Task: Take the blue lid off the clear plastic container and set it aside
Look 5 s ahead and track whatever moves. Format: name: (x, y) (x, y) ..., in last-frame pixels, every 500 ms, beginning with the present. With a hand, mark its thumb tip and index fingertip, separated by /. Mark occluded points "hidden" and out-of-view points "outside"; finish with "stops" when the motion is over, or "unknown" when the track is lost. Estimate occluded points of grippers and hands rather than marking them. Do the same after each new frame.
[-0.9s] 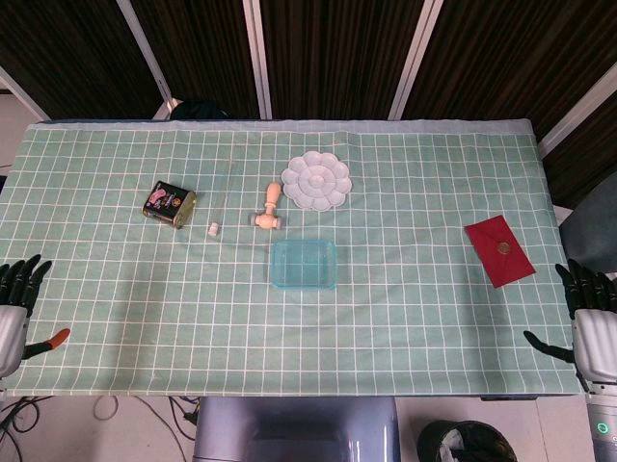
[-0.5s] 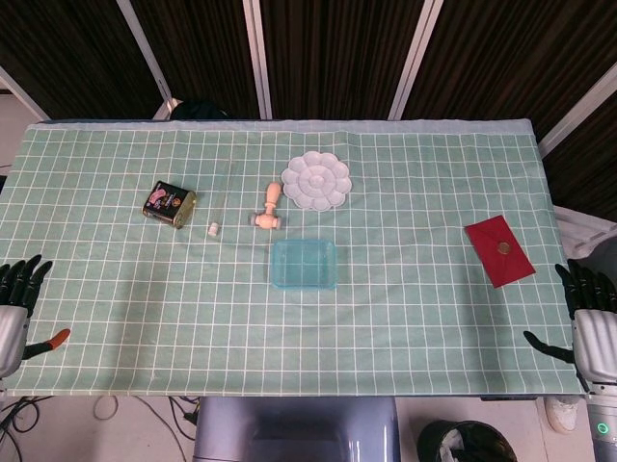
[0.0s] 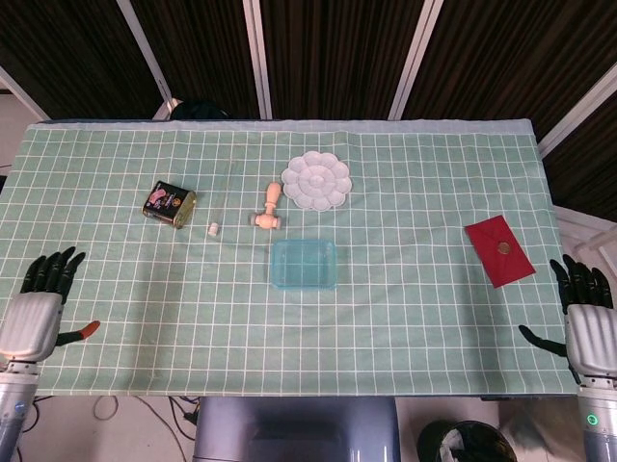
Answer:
blue plastic lid: (303, 264) (303, 264) (303, 264) (304, 263) (309, 263) (330, 274) (342, 286) (348, 295) (351, 299) stops
clear plastic container: (303, 265) (303, 265) (303, 265) (304, 264) (309, 264) (330, 275) (341, 287) (347, 295) (350, 300) stops
left robot hand: (98, 322)/(84, 253) (180, 297)/(174, 229) (259, 294)/(266, 228) (288, 293)/(297, 231) (307, 292)/(316, 233) (321, 302)/(344, 247) (327, 311)/(359, 260) (331, 319)/(367, 270) (335, 323)/(370, 274) stops
right robot hand: (520, 326)/(550, 260) (519, 323)/(552, 257) (517, 321)/(550, 257) (514, 321)/(548, 257) (512, 321)/(547, 257) (504, 320)/(536, 255) (438, 326)/(454, 260) (378, 338)/(382, 271) (362, 340)/(366, 273) (360, 339)/(368, 271) (360, 337)/(371, 270)

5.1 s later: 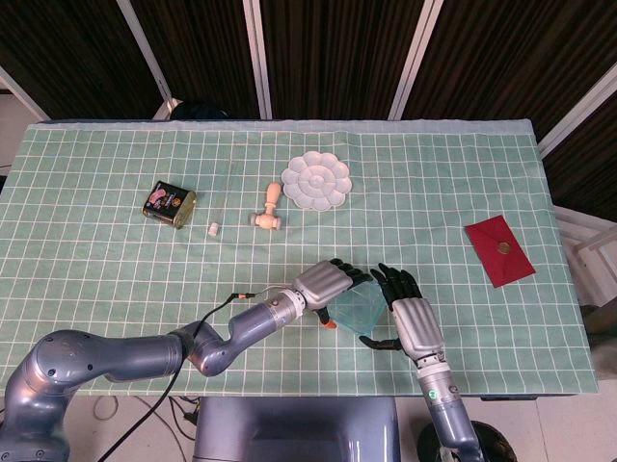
blue plastic lid: (353, 302) (354, 303) (351, 302) (347, 301) (355, 307) (355, 304) (357, 299) (366, 296) (375, 288) (403, 281) (421, 283)
left robot hand: (335, 326)/(372, 277) (336, 328)/(372, 279) (334, 327)/(369, 278) (329, 326)/(365, 279) (338, 334)/(374, 285) (339, 332)/(374, 278) (336, 328)/(373, 272) (325, 319)/(362, 263) (299, 305)/(331, 244) (260, 300)/(287, 233) (210, 311)/(229, 240)
right robot hand: (360, 337)/(371, 269) (362, 337)/(374, 269) (360, 335)/(374, 268) (353, 330)/(370, 263) (358, 325)/(374, 263) (362, 326)/(372, 271) (364, 325)/(374, 300) (362, 316)/(374, 316) (361, 295)/(374, 300) (402, 267)/(419, 230) (446, 275)/(472, 221)

